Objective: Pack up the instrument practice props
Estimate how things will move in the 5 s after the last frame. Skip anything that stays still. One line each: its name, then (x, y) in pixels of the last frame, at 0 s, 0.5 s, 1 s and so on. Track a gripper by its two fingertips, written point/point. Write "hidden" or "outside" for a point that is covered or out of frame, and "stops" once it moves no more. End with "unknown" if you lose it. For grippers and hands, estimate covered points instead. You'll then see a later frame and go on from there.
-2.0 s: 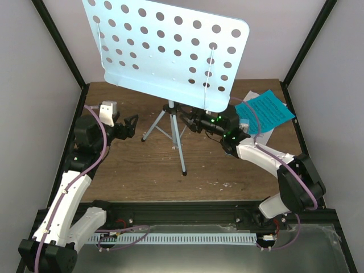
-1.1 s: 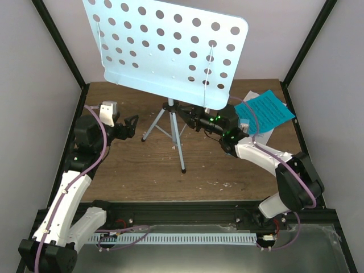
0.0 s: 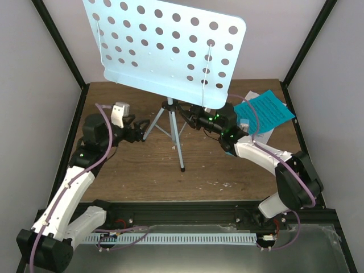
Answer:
robot's left gripper: (135, 116)/(149, 121) (158, 108)/(165, 112) (166, 100)/(171, 105) (171, 97)/(174, 100) (171, 98)/(174, 101) (172, 98)/(174, 101) (172, 98)/(175, 100) (162, 98)/(172, 107) (149, 114)/(159, 119) (155, 128)/(162, 131) (170, 135)/(177, 138)
robot's right gripper: (177, 105)/(180, 112) (179, 105)/(179, 108) (179, 106)/(179, 107) (180, 107)/(180, 107) (180, 107)/(181, 107) (181, 108)/(183, 106) (188, 121)/(197, 111) (197, 119)/(214, 106) (197, 107)/(204, 98) (180, 97)/(179, 87) (170, 91)/(169, 83)

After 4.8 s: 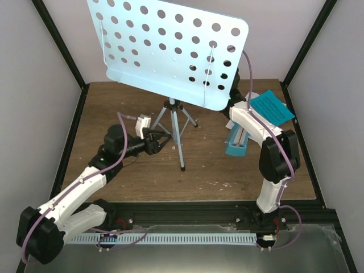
light blue music stand: (171, 67) (171, 67) (173, 69) (177, 76) (181, 82) (182, 83) (180, 84) (184, 86) (189, 83) (190, 83) (175, 93)
robot's left gripper: (165, 133)/(171, 136) (172, 133)/(179, 136) (178, 135)/(178, 135) (174, 131)/(174, 131) (170, 128)/(182, 141) (184, 120)/(196, 135) (192, 123)/(199, 131) (194, 124)/(203, 134) (198, 124)/(205, 131) (185, 139)/(192, 145) (173, 152)/(180, 156)
robot's right gripper: (172, 95)/(170, 85) (169, 90)/(168, 85) (170, 91)/(169, 87) (175, 101)/(174, 97) (178, 107)/(177, 102) (179, 109)/(179, 104) (181, 111)/(180, 107) (183, 113)/(183, 108) (186, 113)/(186, 108) (180, 116)/(181, 113) (171, 122)/(171, 120)

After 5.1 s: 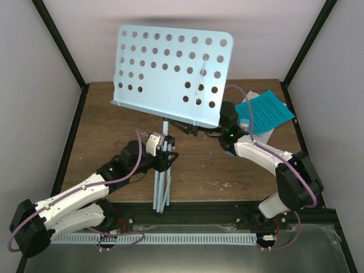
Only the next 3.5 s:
light blue music stand: (171, 96) (158, 104) (156, 112) (166, 119) (181, 119) (182, 125) stops
robot's left gripper: (171, 151)/(178, 154) (165, 151)/(173, 151) (163, 154)/(171, 152) (167, 157)/(176, 155) (175, 156)/(184, 156) (172, 142)/(188, 145) (149, 106)/(167, 107) (89, 141)/(106, 132)
robot's right gripper: (172, 120)/(173, 117) (190, 113)/(198, 109) (205, 116)/(221, 108) (218, 126)/(238, 121) (223, 129)/(244, 127) (224, 129)/(245, 127) (229, 102)/(251, 100) (271, 124)/(288, 135)

